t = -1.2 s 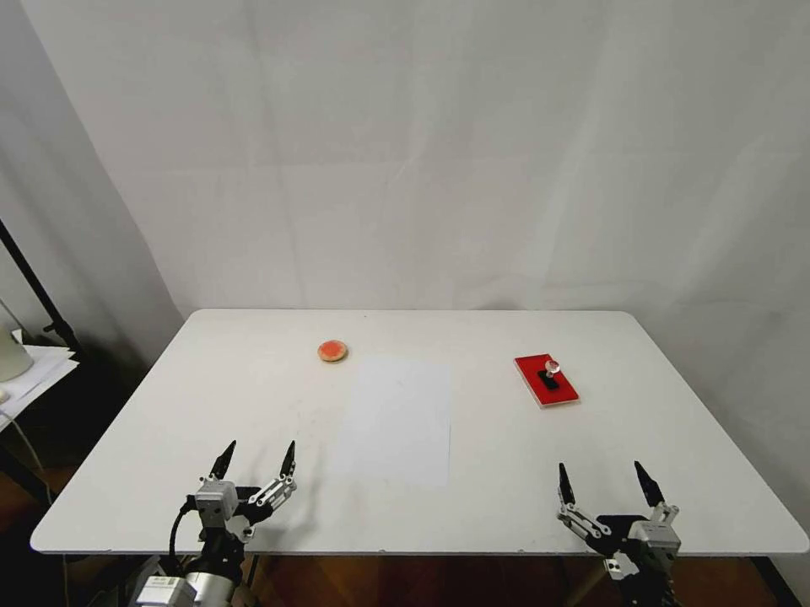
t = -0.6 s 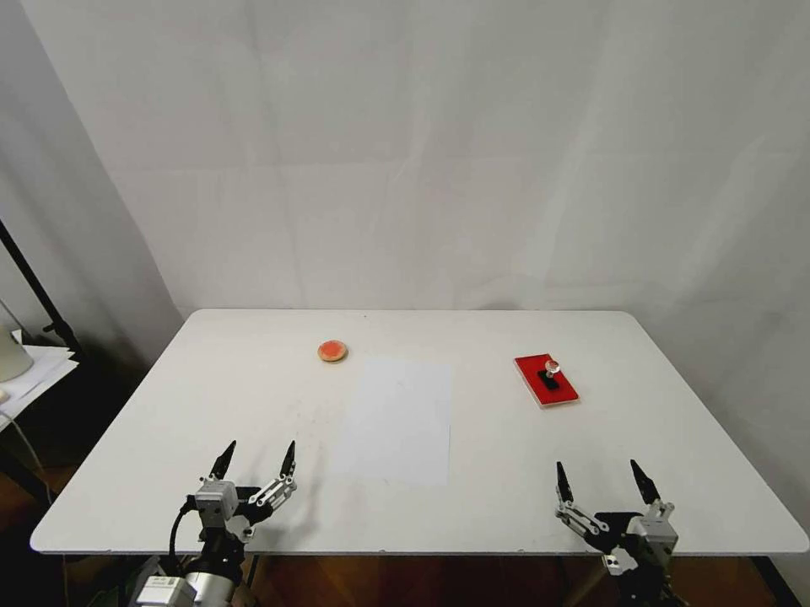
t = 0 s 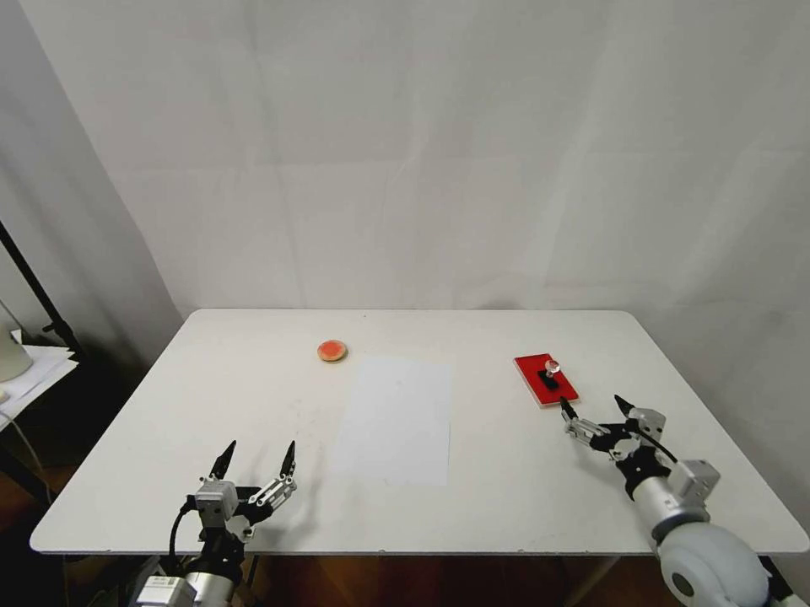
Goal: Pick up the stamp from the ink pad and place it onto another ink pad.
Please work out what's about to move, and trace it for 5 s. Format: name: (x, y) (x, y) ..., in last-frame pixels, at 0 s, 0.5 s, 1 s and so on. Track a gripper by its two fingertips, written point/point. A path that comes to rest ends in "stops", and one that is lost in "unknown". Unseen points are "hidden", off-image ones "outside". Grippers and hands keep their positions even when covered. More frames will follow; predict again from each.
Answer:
black stamp with clear handle: (549, 376) (549, 376) (549, 376) (550, 375) (548, 367) (473, 351) (418, 360) (399, 353) (364, 325) (335, 328) (332, 333)
robot's right gripper: (617, 394)/(564, 393) (579, 368)/(533, 367) (574, 363)/(534, 361) (557, 363)/(544, 362) (552, 366)/(547, 366) (457, 327)/(453, 329) (409, 358)/(405, 360) (408, 365)/(405, 367) (342, 309)/(338, 310) (327, 322)/(323, 324) (323, 335)/(319, 337)

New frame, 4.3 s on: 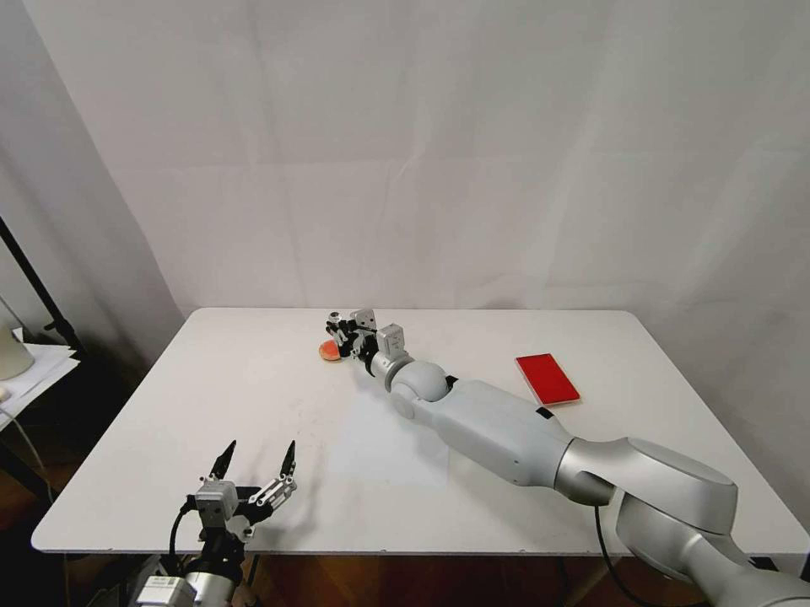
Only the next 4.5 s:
robot's right gripper: (333, 318)/(329, 320) (322, 331)/(318, 332) (319, 337)/(316, 338) (326, 331)/(322, 332) (327, 333)/(323, 335) (336, 328)/(316, 336) (368, 323)/(329, 353) (587, 298)/(527, 317) (647, 458)/(578, 455) (645, 461)/(576, 461)

